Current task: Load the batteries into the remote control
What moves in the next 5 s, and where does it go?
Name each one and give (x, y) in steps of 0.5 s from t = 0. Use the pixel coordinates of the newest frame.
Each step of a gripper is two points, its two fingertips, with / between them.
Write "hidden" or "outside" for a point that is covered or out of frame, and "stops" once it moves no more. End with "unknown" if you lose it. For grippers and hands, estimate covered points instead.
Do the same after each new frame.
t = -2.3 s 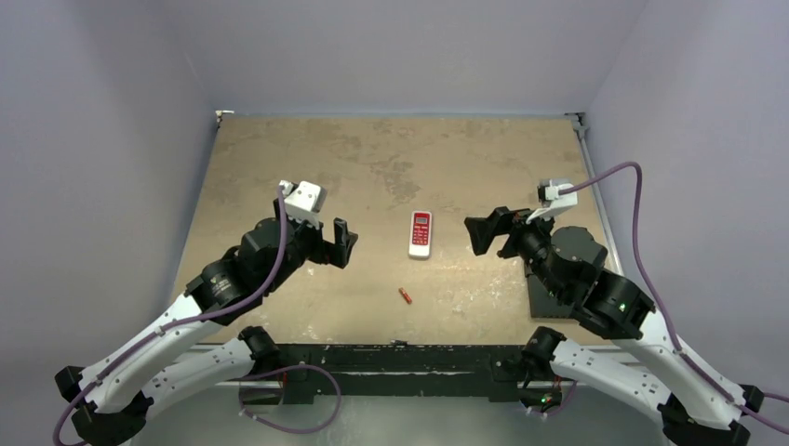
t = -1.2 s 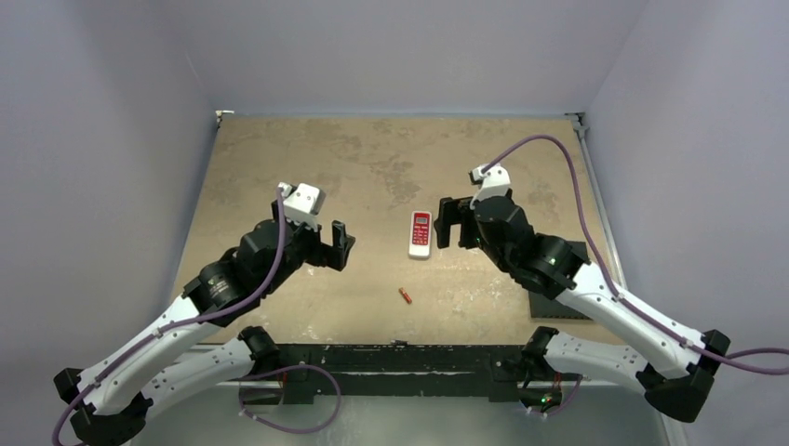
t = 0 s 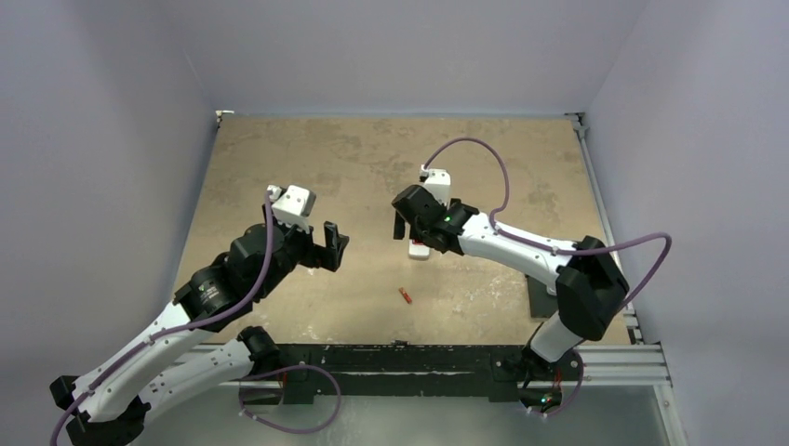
red and white remote control: (420, 234) (420, 234) (420, 234) (420, 234) (420, 234) hidden hidden hidden (409, 233) (394, 239) (388, 248)
robot's left gripper: (308, 222)/(347, 237) (308, 222)/(347, 237) (307, 222)/(346, 236) (307, 222)/(346, 236) (307, 222)/(346, 236) (307, 222)/(346, 236) (308, 222)/(347, 236) (308, 223)/(347, 235) (319, 228)/(357, 240) (333, 233)/(365, 238) (352, 241)/(371, 242)
robot's right gripper: (405, 228)/(440, 230) (397, 235)/(432, 238) (400, 242)/(434, 244) (405, 243)/(437, 246) (406, 245)/(436, 248) (411, 247)/(432, 248) (413, 247)/(432, 247) (415, 241)/(435, 240) (411, 251)/(429, 242) (405, 265)/(418, 249) (401, 270)/(410, 249)

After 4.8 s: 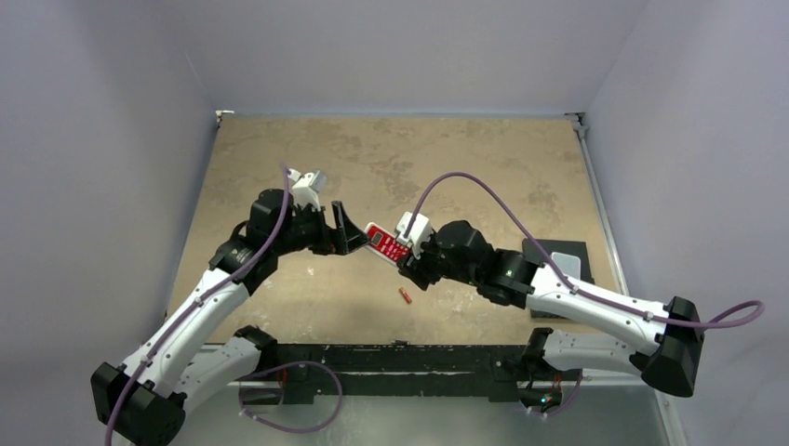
robot's left gripper: (346, 237)/(369, 238) (360, 252)/(373, 252) (365, 255)/(371, 255) (366, 260)/(369, 260) (368, 261)/(370, 260) (368, 260)/(370, 259) (364, 260)/(366, 258) (361, 256)/(363, 252) (361, 258)/(363, 253) stops
robot's right gripper: (401, 268)/(412, 249) (399, 271)/(408, 250) (400, 281)/(406, 259) (400, 282)/(406, 259) (401, 282)/(407, 259) (404, 281)/(411, 254) (404, 276)/(416, 234) (389, 283)/(397, 242) (384, 285)/(392, 250) (380, 286)/(385, 256) (378, 273)/(382, 257)

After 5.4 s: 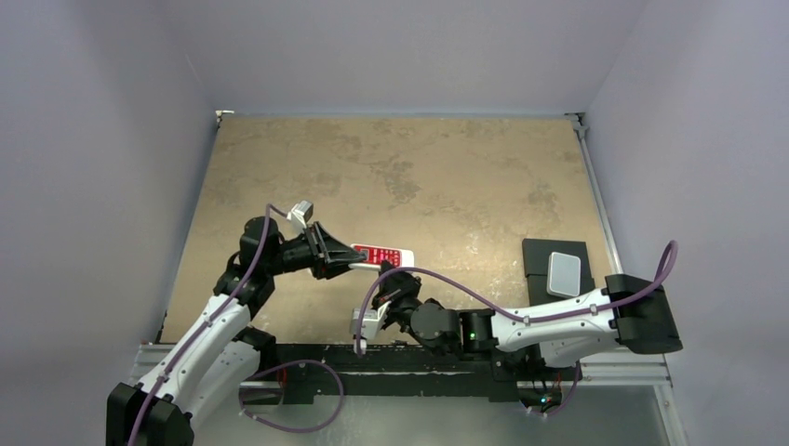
red and white remote control: (382, 257) (389, 255) (397, 252) (399, 239) (404, 231) (405, 236) (395, 258) (387, 272) stops
white battery cover: hidden hidden hidden hidden hidden (422, 253) (416, 273) (408, 284) (407, 287) (407, 286) (405, 278)
robot's left gripper: (363, 260)/(364, 256) (363, 266)/(366, 253) (360, 264)/(367, 248) (355, 255)/(366, 245) (351, 251)/(364, 246) (349, 248)/(365, 247) (347, 242)/(364, 252) (356, 252)/(368, 268) (364, 264)/(367, 275) (365, 270)/(366, 274) (364, 265)/(365, 268)
robot's right gripper: (380, 265)/(381, 264) (383, 261)/(384, 259) (395, 260)/(396, 257) (399, 245)/(401, 241) (406, 234)/(408, 230) (407, 232)/(409, 229) (397, 254)/(398, 252) (389, 267)/(389, 265) (387, 268)/(386, 266) (387, 269)/(386, 268) (396, 254)/(399, 242)

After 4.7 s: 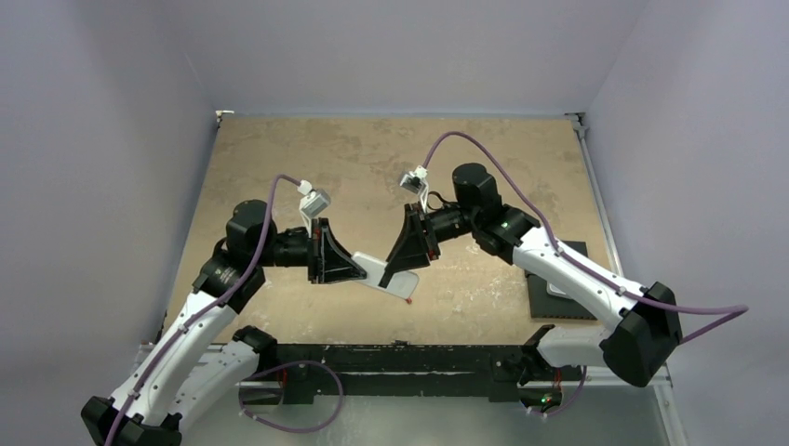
red and white remote control: (385, 275) (381, 263) (376, 253) (374, 246) (374, 246) (373, 247) (373, 249) (375, 250) (380, 253) (381, 249) (378, 239)
white battery cover: (407, 286) (403, 270) (399, 256) (397, 246) (398, 246) (397, 247) (399, 249) (402, 252) (410, 255) (418, 259) (420, 258)
robot's left gripper: (366, 269)/(366, 272) (363, 260)/(364, 262) (359, 251)/(361, 253) (356, 247)/(358, 248) (357, 247)/(358, 248) (356, 247)/(358, 249) (355, 248)/(357, 249) (357, 249)/(358, 250) (362, 251)/(363, 252) (362, 245)/(363, 246) (361, 240)/(363, 240)
robot's right gripper: (386, 268)/(386, 264) (405, 249)/(411, 235) (420, 254)/(430, 242) (411, 250)/(421, 243) (396, 254)/(405, 246) (394, 248)/(401, 243) (396, 247)/(400, 244) (402, 249)/(405, 246) (408, 255)/(411, 252) (418, 259)/(419, 257) (423, 260)/(423, 259)

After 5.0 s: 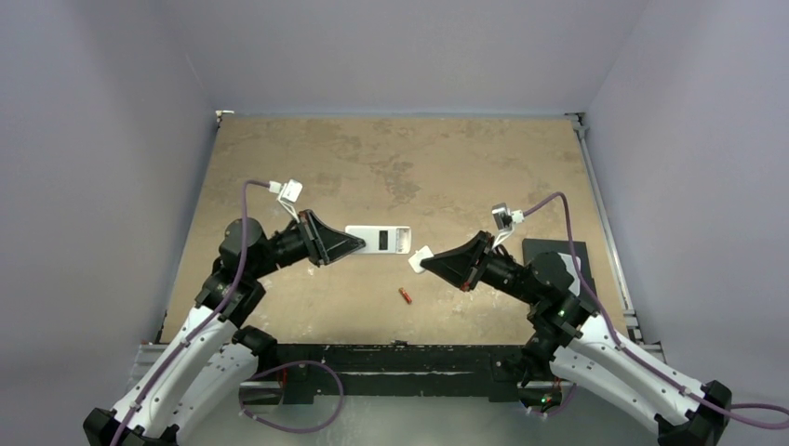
red and white remote control: (378, 239) (371, 242) (370, 250) (370, 259) (371, 265) (372, 271) (372, 273) (372, 273) (370, 275) (366, 281) (363, 278)
robot's left gripper: (361, 239)/(363, 240) (353, 240)/(356, 240) (351, 249)/(354, 250) (353, 258)/(356, 259) (355, 263)/(358, 263) (356, 267)/(359, 268) (357, 270)/(360, 270) (358, 270)/(361, 271) (357, 274)/(360, 274) (352, 278)/(355, 277) (351, 279)/(353, 277)
robot's right gripper: (423, 260)/(423, 260) (420, 252)/(420, 252) (422, 250)/(422, 250) (423, 245)/(423, 245) (421, 245)/(422, 245) (422, 247)/(423, 247) (423, 245)/(430, 247) (433, 238)/(445, 238) (434, 244)/(447, 243) (422, 264)/(435, 261) (426, 267)/(441, 263)

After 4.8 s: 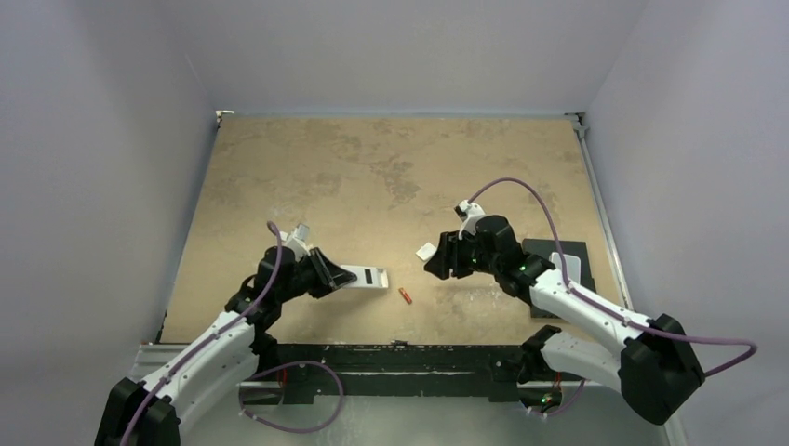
robot's left gripper: (351, 277)/(354, 275) (348, 281)/(353, 277) (341, 294)/(350, 286) (338, 307)/(349, 298) (336, 298)/(348, 291) (337, 289)/(350, 284) (336, 288)/(349, 283) (336, 288)/(349, 284) (336, 289)/(349, 284) (337, 289)/(350, 285) (341, 282)/(353, 279)
robot's right gripper: (425, 266)/(440, 262) (426, 271)/(442, 266) (423, 274)/(439, 269) (421, 276)/(437, 270) (407, 286)/(422, 278) (401, 295)/(413, 287) (400, 296)/(410, 290) (404, 295)/(407, 293) (406, 293)/(406, 293) (400, 297)/(400, 297) (396, 300)/(396, 300)

